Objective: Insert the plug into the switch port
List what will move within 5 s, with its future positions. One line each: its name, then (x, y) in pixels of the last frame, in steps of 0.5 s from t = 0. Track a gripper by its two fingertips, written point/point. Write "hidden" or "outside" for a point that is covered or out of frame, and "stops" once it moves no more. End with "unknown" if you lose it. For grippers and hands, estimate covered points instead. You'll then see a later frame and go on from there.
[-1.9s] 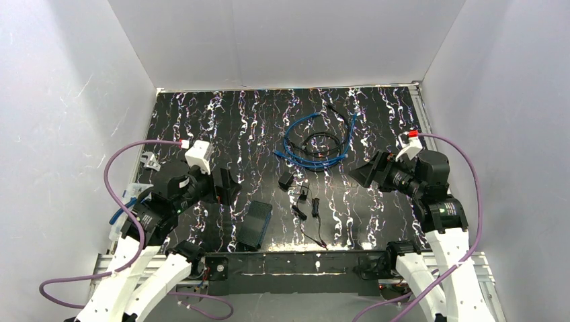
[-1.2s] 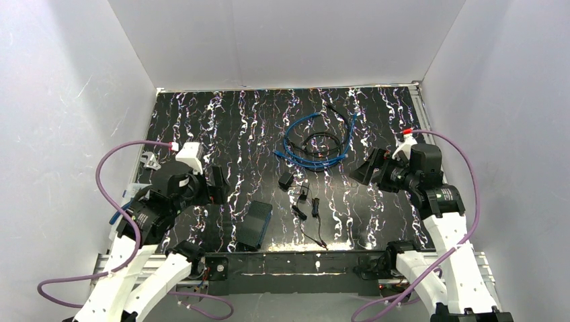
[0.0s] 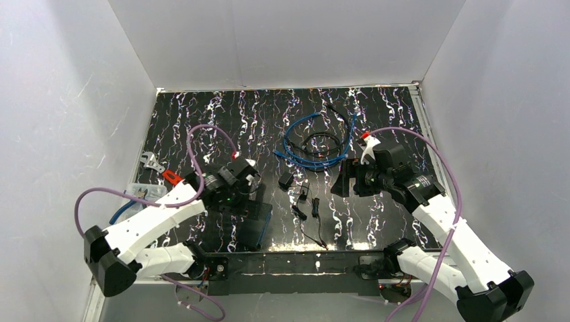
black network switch with blue ports: (255, 224) (255, 224) (255, 224) (255, 224) (256, 225) (262, 230) (273, 241) (279, 253) (272, 250) (263, 234) (257, 222)
black network switch with blue ports: hidden hidden hidden hidden hidden hidden (256, 227) (256, 227) (254, 225) (244, 219) (236, 213)
left gripper: (262, 201)/(249, 214) (270, 218)/(248, 215) (274, 222)/(248, 216) (274, 224)/(247, 216) (272, 225)/(247, 218) (276, 228)/(251, 221) (284, 237)/(258, 228) (291, 248)/(263, 239) (285, 246)/(258, 237) (277, 231)/(251, 221) (271, 220)/(247, 208)
right gripper: (330, 190)/(346, 197) (329, 191)/(345, 198) (328, 192)/(343, 198) (327, 192)/(343, 197) (327, 193)/(343, 198) (326, 195)/(342, 200) (327, 199)/(344, 205) (330, 204)/(347, 210) (330, 204)/(346, 210) (326, 202)/(342, 207) (323, 201)/(339, 204)

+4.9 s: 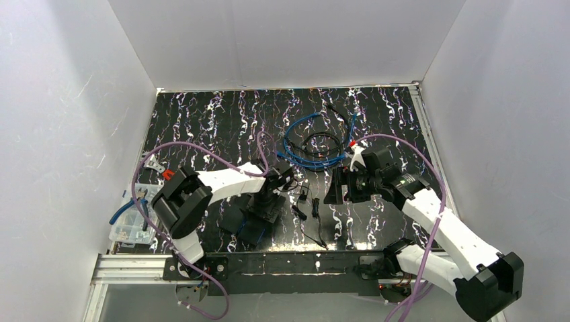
black network switch with blue ports: (257, 225) (254, 209) (253, 201) stops
black network switch with blue ports: (238, 214) (228, 206) (222, 202) (222, 202) stops
left gripper: (273, 221)/(247, 211) (267, 212)/(247, 196) (265, 208)/(248, 190) (266, 207)/(250, 189) (269, 199)/(252, 187) (262, 206)/(248, 194) (255, 211)/(243, 204) (252, 206)/(239, 210) (249, 202)/(235, 216) (251, 199)/(236, 214) (252, 197)/(237, 212)
right gripper: (323, 201)/(339, 205) (323, 200)/(339, 204) (325, 202)/(341, 206) (327, 204)/(344, 209) (328, 203)/(345, 208) (323, 196)/(339, 201) (309, 188)/(324, 191) (292, 181)/(305, 182) (275, 174)/(287, 173) (274, 182)/(286, 181) (274, 189)/(285, 190)

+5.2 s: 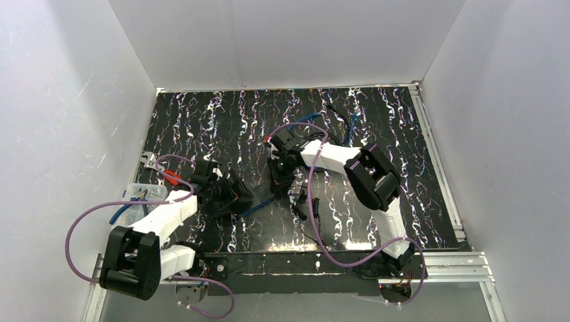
left gripper: (253, 196)/(237, 212) (252, 194)/(233, 209) (250, 192)/(230, 207) (247, 189)/(225, 204) (248, 191)/(226, 205) (250, 189)/(227, 201) (252, 187)/(229, 199) (250, 182)/(227, 191) stops
right gripper: (273, 192)/(285, 193) (275, 205)/(286, 205) (275, 213)/(288, 212) (276, 220)/(290, 218) (279, 221)/(292, 218) (277, 219)/(290, 217) (276, 219)/(290, 217) (278, 213)/(290, 213) (281, 211)/(294, 211) (286, 211)/(298, 211) (290, 210)/(302, 210)

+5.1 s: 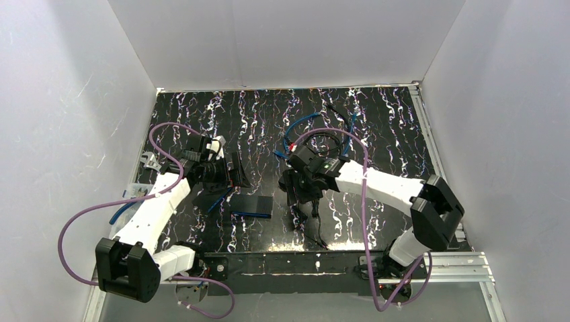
black bundled cord with barrel plug: (298, 212) (298, 212) (298, 212) (294, 199) (289, 182) (283, 168) (274, 165) (272, 161) (273, 157) (281, 164) (293, 182)
small black power adapter: hidden hidden hidden hidden hidden (287, 183) (287, 186) (287, 185) (287, 186) (286, 190) (285, 199)
left gripper: (250, 185)/(230, 189) (251, 186)/(231, 190) (254, 187)/(234, 190) (264, 187)/(247, 192) (276, 188)/(261, 194) (285, 187)/(272, 195) (285, 182)/(272, 193) (286, 183)/(273, 191) (285, 184)/(273, 191) (285, 187)/(273, 193) (287, 196)/(278, 201)
right gripper: (291, 210)/(303, 210) (293, 209)/(304, 209) (296, 205)/(304, 205) (294, 190)/(300, 191) (290, 171)/(295, 174) (284, 155)/(289, 160) (275, 153)/(279, 157) (273, 147)/(277, 151) (276, 145)/(280, 149) (284, 153)/(288, 158) (305, 176)/(309, 181)

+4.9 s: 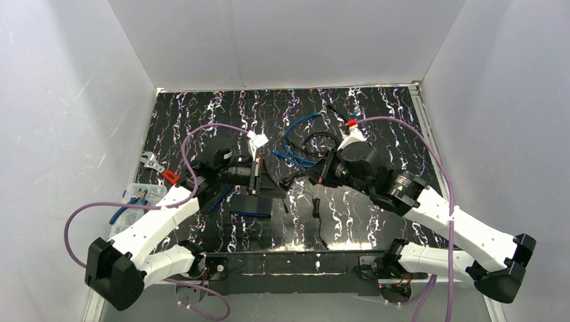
black bundled cord with barrel plug: (292, 180) (297, 193) (301, 206) (304, 213) (304, 214) (303, 215) (302, 218) (301, 218) (302, 217) (306, 208) (311, 200)
small black power adapter: (285, 199) hidden hidden hidden hidden (327, 219) stops
left gripper: (287, 193)/(277, 198) (290, 206)/(281, 210) (293, 220)/(286, 222) (295, 228)/(289, 229) (295, 230)/(288, 230) (294, 231)/(288, 231) (293, 234)/(287, 232) (293, 234)/(287, 233) (292, 235)/(286, 233) (295, 227)/(289, 228) (297, 219)/(292, 222)
right gripper: (304, 173)/(308, 177) (309, 189)/(314, 195) (314, 206)/(320, 213) (316, 216)/(323, 223) (313, 214)/(321, 223) (306, 214)/(312, 221) (299, 216)/(305, 221) (297, 216)/(303, 222) (296, 215)/(303, 221) (302, 208)/(308, 214) (308, 200)/(313, 206)

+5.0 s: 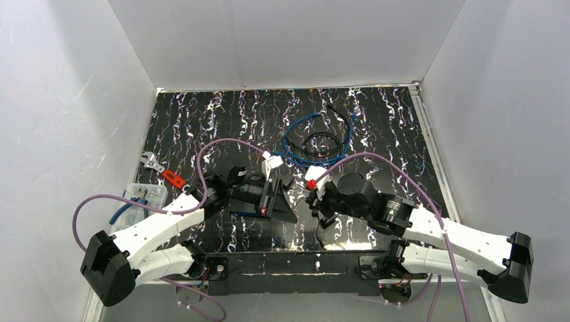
black bundled cord with barrel plug: (311, 200) (312, 194) (312, 194) (312, 195) (312, 199) (310, 207) (303, 215) hidden hidden hidden hidden
left gripper: (297, 219)/(292, 222) (295, 220)/(289, 223) (294, 220)/(289, 222) (292, 220)/(287, 222) (291, 221)/(285, 223) (288, 226)/(282, 228) (284, 234)/(278, 235) stops
right gripper: (308, 200)/(313, 206) (310, 194)/(313, 201) (310, 194)/(313, 201) (309, 195)/(313, 202) (309, 199)/(313, 206) (306, 206)/(312, 212) (300, 214)/(305, 220) (295, 220)/(300, 226) (290, 225)/(296, 230) (287, 227)/(293, 233) (285, 227)/(291, 232)

